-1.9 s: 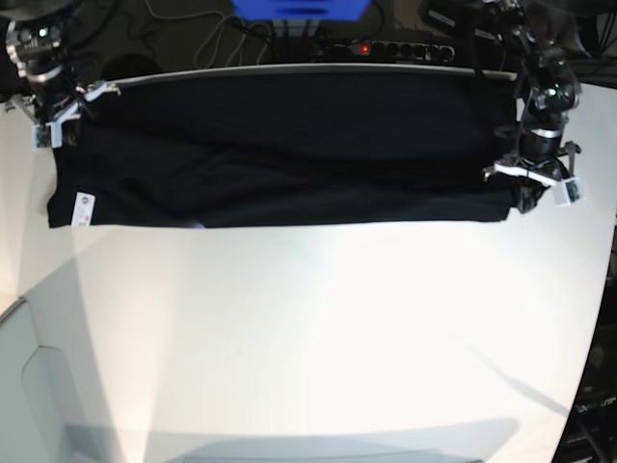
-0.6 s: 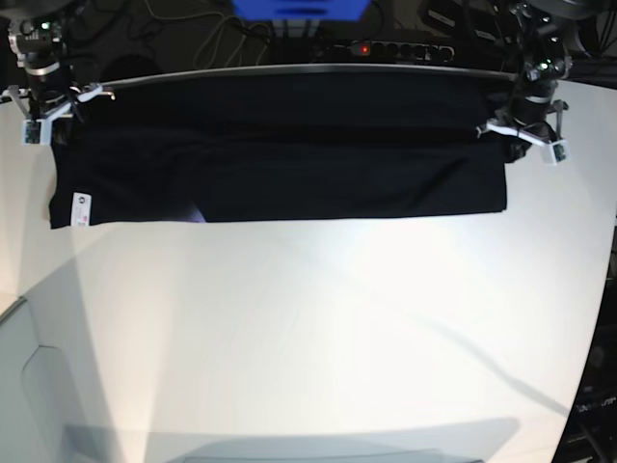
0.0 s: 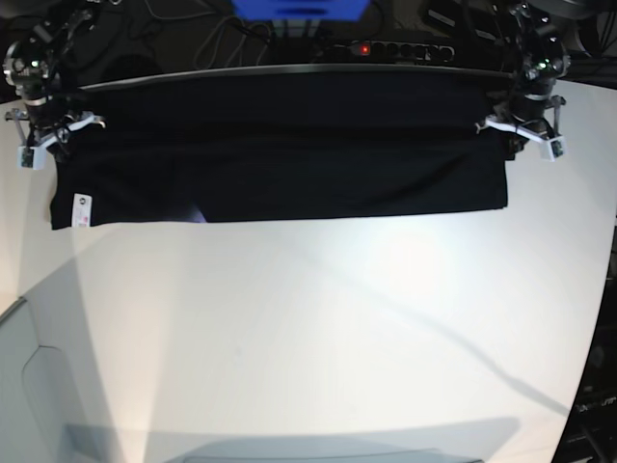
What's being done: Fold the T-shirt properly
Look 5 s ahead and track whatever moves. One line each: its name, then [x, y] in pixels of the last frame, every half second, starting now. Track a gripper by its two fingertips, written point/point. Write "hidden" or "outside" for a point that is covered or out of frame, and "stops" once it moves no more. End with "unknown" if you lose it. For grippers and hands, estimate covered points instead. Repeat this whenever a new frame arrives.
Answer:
black T-shirt with sun print: [280, 146] [280, 146] [280, 145] [280, 144] [283, 144] [283, 155] [256, 162] [226, 162] [216, 163] [212, 162] [210, 162]
robot's left gripper: [510, 152]/[509, 152] [513, 146]/[503, 149] [528, 149]/[491, 159] [519, 143]/[483, 154] [502, 147]/[499, 148] [510, 177]/[506, 178] [419, 194]/[415, 194] [286, 186]/[281, 185] [248, 190]/[244, 188] [224, 176]/[220, 174] [220, 186]/[216, 184]
robot's right gripper: [73, 158]/[72, 158] [72, 157]/[58, 156] [68, 173]/[44, 170] [89, 160]/[65, 157] [94, 153]/[71, 150] [106, 150]/[85, 147] [112, 152]/[90, 149] stops

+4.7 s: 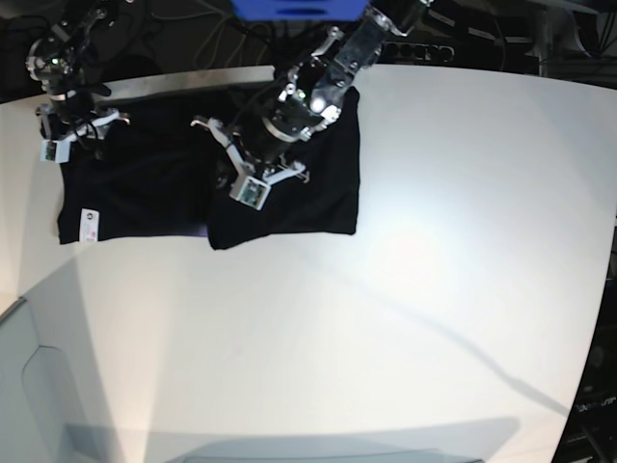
robot's left gripper: [221, 186]/[217, 184] [220, 188]/[216, 186] [261, 218]/[229, 203] [320, 174]/[292, 161] [223, 156]/[203, 131] [381, 229]/[353, 221] [504, 225]/[478, 232] [506, 222]/[481, 230] [506, 226]/[482, 233] stops
robot's right gripper: [112, 153]/[91, 150] [112, 153]/[91, 150] [112, 153]/[91, 151] [112, 153]/[91, 151] [113, 152]/[91, 150] [105, 165]/[81, 163] [186, 163]/[159, 169] [235, 134]/[203, 144] [247, 117]/[217, 129] [230, 119]/[228, 120] [218, 113]/[216, 114]

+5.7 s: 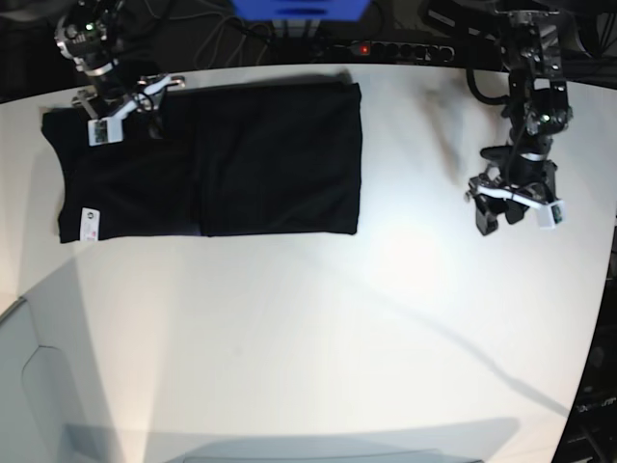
black T-shirt with sun print: [209, 162] [209, 162] [206, 162] [204, 162] [202, 162] [202, 162] [224, 162] [261, 164] [287, 167] [312, 168] [326, 173]
robot's left gripper: [508, 224]/[484, 232] [508, 223]/[484, 231] [508, 223]/[483, 231] [508, 223]/[484, 231] [508, 223]/[484, 231] [508, 223]/[484, 231] [508, 223]/[484, 231] [508, 223]/[484, 231] [446, 185]/[445, 186] [405, 185]/[405, 185] [404, 194]/[404, 194]
robot's right gripper: [179, 125]/[155, 130] [104, 179]/[81, 178] [83, 181]/[62, 178] [76, 192]/[55, 189] [82, 186]/[62, 183] [76, 185]/[72, 184] [120, 201]/[115, 202] [242, 189]/[237, 191] [258, 215]/[254, 218] [294, 211]/[290, 214] [367, 184]/[363, 189]

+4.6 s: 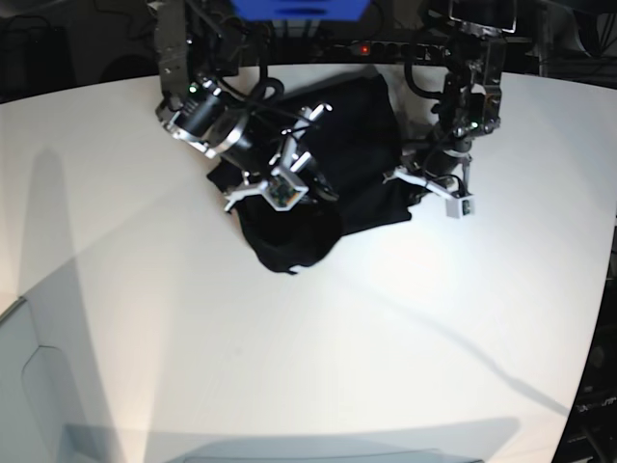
black T-shirt with sun print: [318, 169] [328, 174] [326, 171] [325, 168] [325, 168] [325, 168] [325, 168] [325, 168] [325, 168] [327, 168] [342, 165]
robot's left gripper: [404, 190]/[404, 190] [405, 194]/[405, 194] [430, 189]/[430, 189] [492, 189]/[492, 189] [504, 189]/[503, 189] [505, 191]/[505, 191] [507, 202]/[507, 202] [458, 199]/[440, 211] [417, 211]/[399, 221] [405, 224]/[403, 225] [453, 216]/[451, 217]
robot's right gripper: [319, 202]/[314, 206] [366, 184]/[363, 188] [367, 178]/[363, 183] [366, 173]/[342, 206] [318, 163]/[288, 191] [357, 103]/[337, 139] [345, 112]/[325, 148] [302, 146]/[276, 178] [300, 145]/[275, 176] stops

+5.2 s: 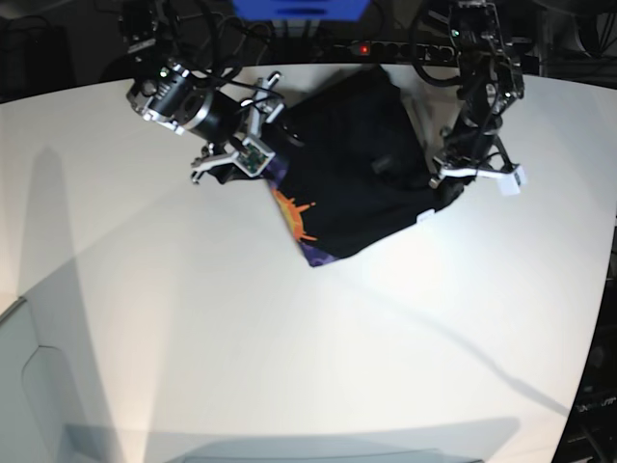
black T-shirt with sun print: [348, 164] [352, 163] [352, 163] [352, 163] [352, 166] [353, 175] [351, 187] [305, 193] [271, 193] [265, 186] [263, 183]
robot's left gripper: [449, 204]/[448, 206] [456, 185]/[447, 193] [481, 160]/[466, 170] [423, 137]/[408, 146] [419, 136]/[405, 146] [390, 149]/[387, 151] [409, 176]/[407, 176] [354, 220]/[352, 217] [282, 239]/[282, 235] [266, 247]/[268, 231] [305, 336]/[297, 298]
robot's right gripper: [299, 143]/[274, 173] [300, 142]/[275, 172] [311, 156]/[285, 186] [312, 154]/[286, 185] [311, 151]/[285, 181] [311, 150]/[285, 181] [267, 190]/[235, 214] [208, 228]/[172, 242] [187, 224]/[151, 235] [186, 223]/[150, 234] [191, 218]/[156, 229]

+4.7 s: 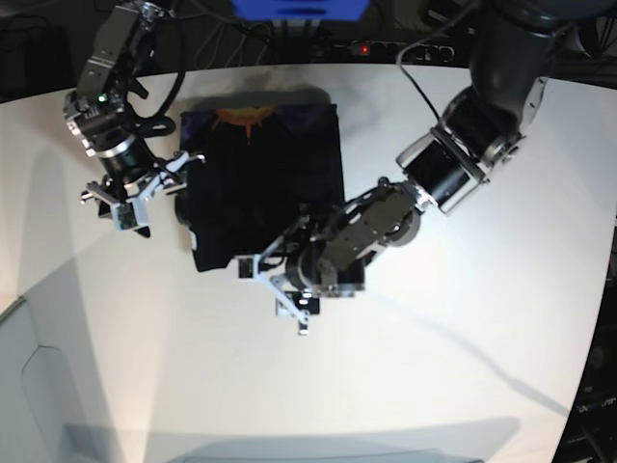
robot's left gripper: [279, 273]/[281, 241] [412, 349]/[391, 316] [569, 228]/[539, 214] [579, 201]/[548, 191] [578, 199]/[547, 189] [574, 193]/[543, 183] [550, 155]/[520, 145] [524, 83]/[524, 83] [477, 22]/[477, 22] outside [429, 10]/[429, 10]
robot's right gripper: [188, 223]/[152, 234] [223, 206]/[189, 221] [279, 160]/[277, 161] [312, 129]/[311, 130] [314, 161]/[313, 162] [289, 170]/[288, 171] [235, 201]/[233, 203] [135, 106]/[133, 107] [150, 45]/[149, 46] [168, 4]/[167, 4] outside

